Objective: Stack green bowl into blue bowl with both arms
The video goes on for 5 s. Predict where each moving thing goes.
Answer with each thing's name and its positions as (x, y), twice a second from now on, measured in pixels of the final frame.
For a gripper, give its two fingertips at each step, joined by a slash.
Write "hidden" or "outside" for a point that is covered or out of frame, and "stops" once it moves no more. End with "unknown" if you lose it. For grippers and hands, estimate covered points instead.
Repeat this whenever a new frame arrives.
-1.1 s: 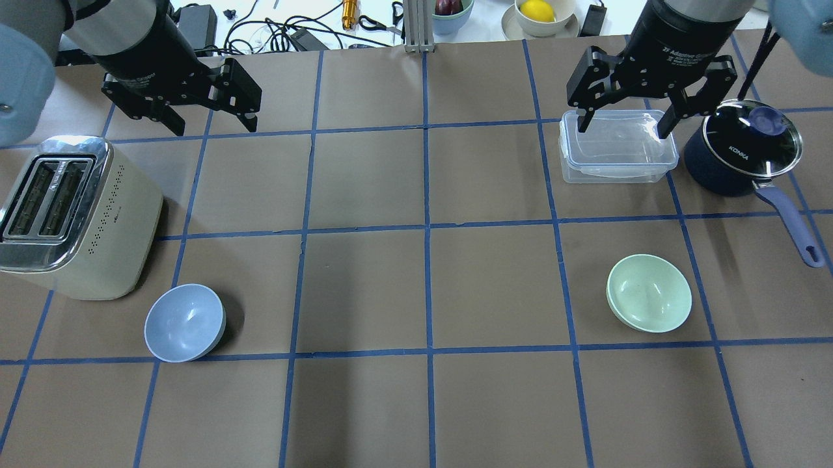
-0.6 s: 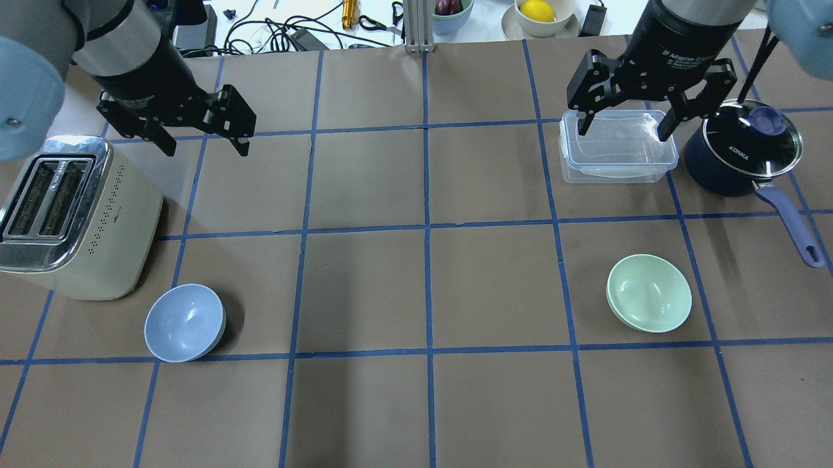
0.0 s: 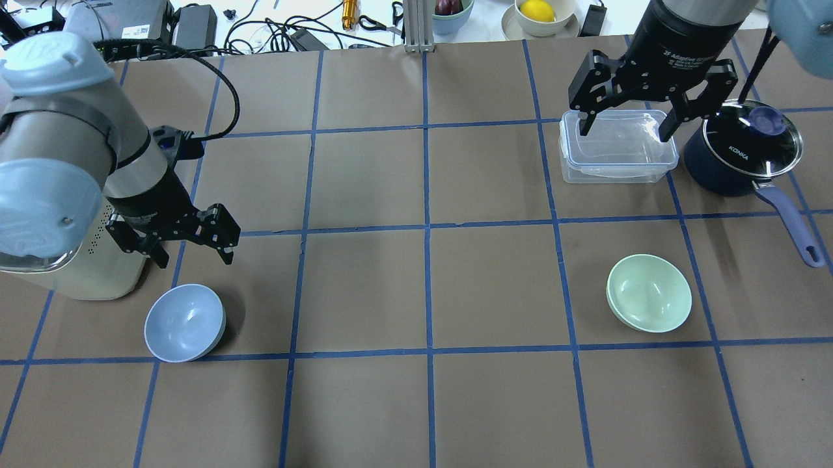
blue bowl: (185, 322) (185, 322) (185, 322) (248, 291) (312, 260) (369, 232) (388, 226) (407, 221) (420, 217) stops
robot's left gripper: (169, 263)/(228, 259) (183, 319)/(235, 309) (197, 327)/(238, 319) (220, 311)/(224, 310) (303, 253)/(306, 252) (407, 213)/(410, 212) (441, 209)/(444, 207) (382, 175)/(421, 167) (237, 155)/(294, 152) (180, 148)/(247, 147) (171, 146)/(240, 142)
robot's right gripper: (585, 130)/(658, 137) (585, 131)/(657, 137) (583, 130)/(655, 137) (581, 131)/(654, 138) (582, 131)/(655, 138) (584, 132)/(657, 139) (585, 132)/(657, 138) (611, 140)/(682, 145) (665, 186)/(728, 186) (668, 249)/(719, 249) (666, 286)/(700, 287)

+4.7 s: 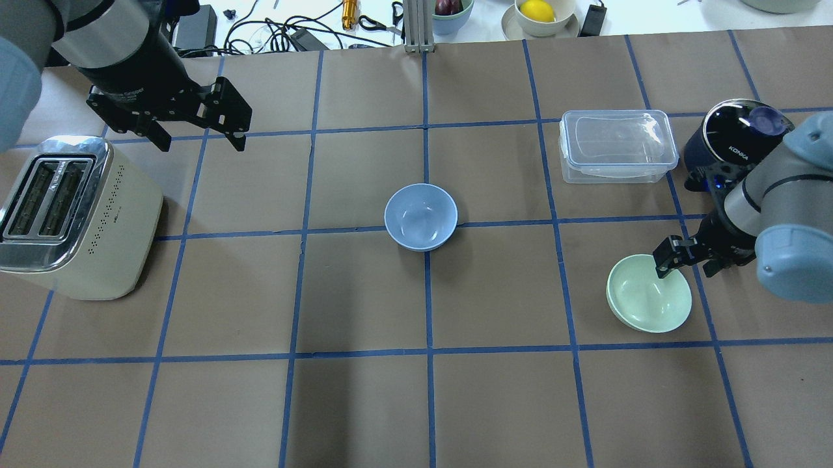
green bowl: (648, 292) (652, 291) (647, 279) (594, 205) (478, 168) (420, 195) (418, 207) stops
robot's right gripper: (661, 271)/(706, 271) (673, 289)/(697, 290) (680, 280)/(683, 280) (630, 205)/(632, 205) (514, 174)/(517, 174) (457, 198)/(459, 198) (455, 207)/(457, 207) (445, 202)/(469, 205) (452, 158)/(506, 165) (476, 121)/(540, 127) (520, 164)/(585, 159)

